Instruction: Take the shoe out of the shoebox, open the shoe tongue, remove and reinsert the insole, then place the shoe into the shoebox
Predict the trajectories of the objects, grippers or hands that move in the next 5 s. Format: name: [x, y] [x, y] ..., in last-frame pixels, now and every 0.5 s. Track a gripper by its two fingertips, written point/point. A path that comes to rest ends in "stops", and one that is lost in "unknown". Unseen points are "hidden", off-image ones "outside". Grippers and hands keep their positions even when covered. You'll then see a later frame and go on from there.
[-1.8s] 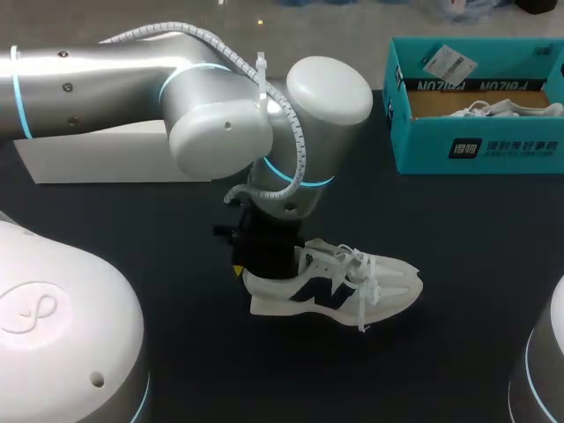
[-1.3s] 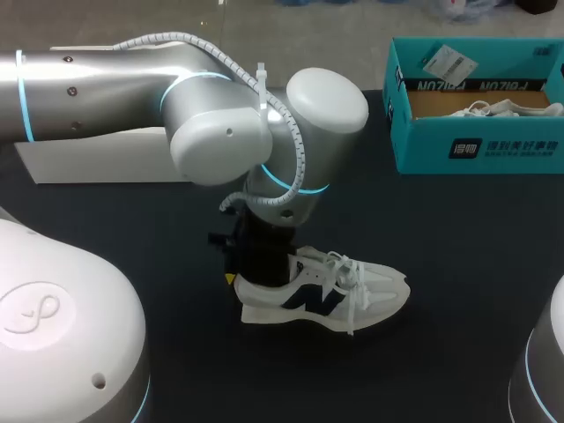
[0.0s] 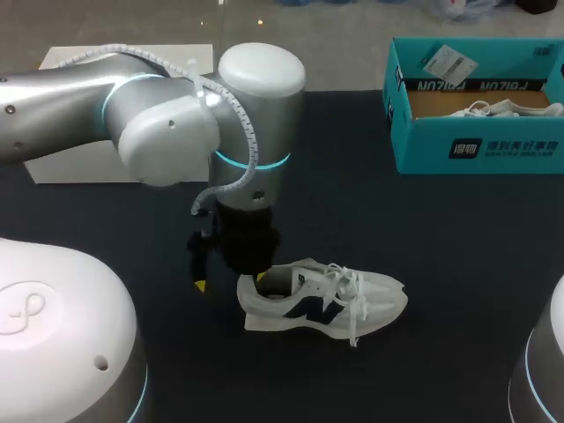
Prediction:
white sneaker with dark logo: [320, 300] [298, 298] stops
black insole with white logo: [320, 302] [298, 301] stops
robot's left gripper: [252, 277]/[204, 287] [222, 269]/[178, 296] [215, 267]/[173, 299] [213, 265]/[175, 301] [206, 259]/[175, 301] [184, 247]/[166, 294] [181, 253]/[170, 300] [183, 252]/[180, 295] [189, 254]/[185, 296] [204, 275]/[203, 316] [218, 272]/[216, 310]

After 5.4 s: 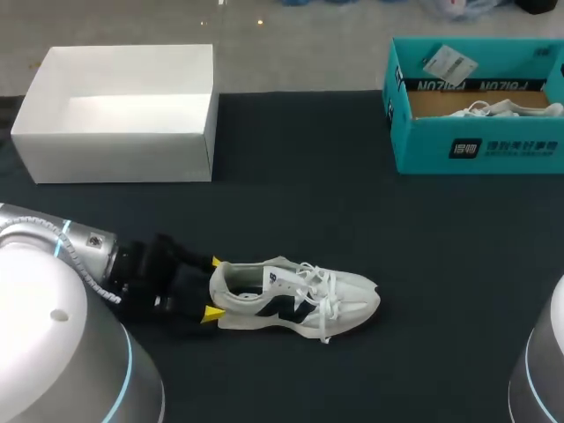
robot's left gripper: [227, 275]/[223, 313] [238, 278]/[234, 316] [243, 282]/[241, 320] stops
robot's right gripper: outside outside outside outside outside [512, 115]/[559, 112] [489, 119]/[537, 119] [441, 161]/[488, 158] [437, 162]/[485, 159] [379, 183]/[426, 183] [330, 224]/[379, 220]

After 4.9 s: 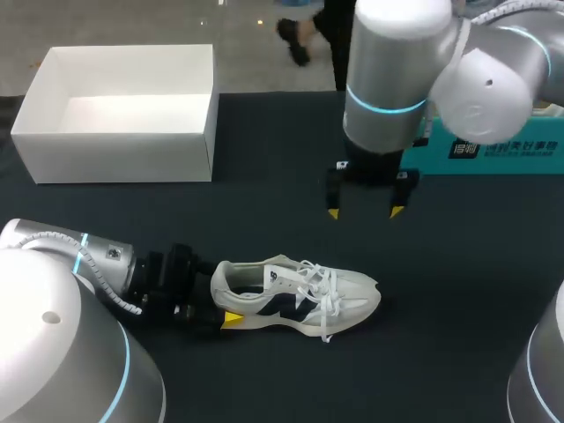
robot's right gripper: [338, 215]/[388, 213] [296, 249]/[346, 242] [289, 256]/[340, 251] [268, 276]/[318, 270] [252, 289]/[300, 278] [277, 281]/[301, 273] [298, 265]/[305, 262] [336, 264]/[337, 263] [364, 270]/[365, 270] [329, 276]/[354, 267] [311, 262]/[357, 247]

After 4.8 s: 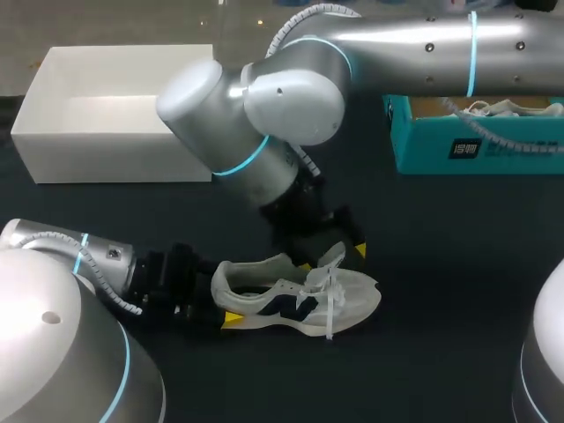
robot's right gripper: [320, 270]/[362, 255] [286, 249]/[336, 238] [235, 264]/[286, 245] [237, 267]/[276, 233] [258, 272]/[281, 241] [271, 256]/[273, 253] [270, 268]/[270, 268] [268, 263]/[268, 263] [278, 274]/[278, 274] [283, 278]/[283, 278] [282, 295]/[282, 295]

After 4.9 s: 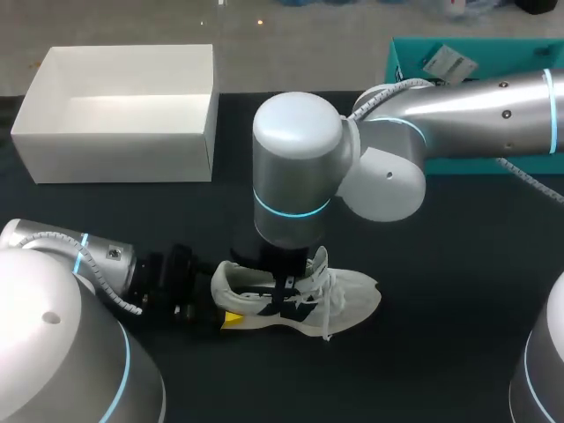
robot's right gripper: [284, 297]/[284, 297] [272, 290]/[272, 290] [277, 294]/[277, 293] [277, 296]/[279, 287] [276, 303]/[282, 283] [276, 311]/[283, 287] [279, 303]/[280, 299] [274, 297]/[274, 296] [274, 286]/[274, 286] [281, 279]/[281, 279] [288, 271]/[288, 271]

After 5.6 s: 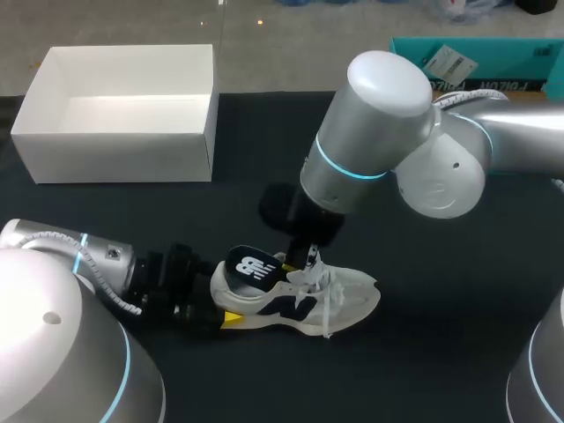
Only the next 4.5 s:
black insole with white logo: [295, 288] [292, 290] [292, 291] [293, 291] [284, 286] [266, 261] [250, 218] [259, 204] [266, 176] [290, 166]
robot's right gripper: [288, 269]/[288, 269] [272, 277]/[274, 265] [269, 280]/[273, 260] [269, 286]/[272, 265] [265, 274]/[265, 273] [250, 248]/[250, 248] [240, 201]/[240, 200] [250, 200]/[250, 200] [256, 155]/[257, 154] [296, 134]/[296, 134]

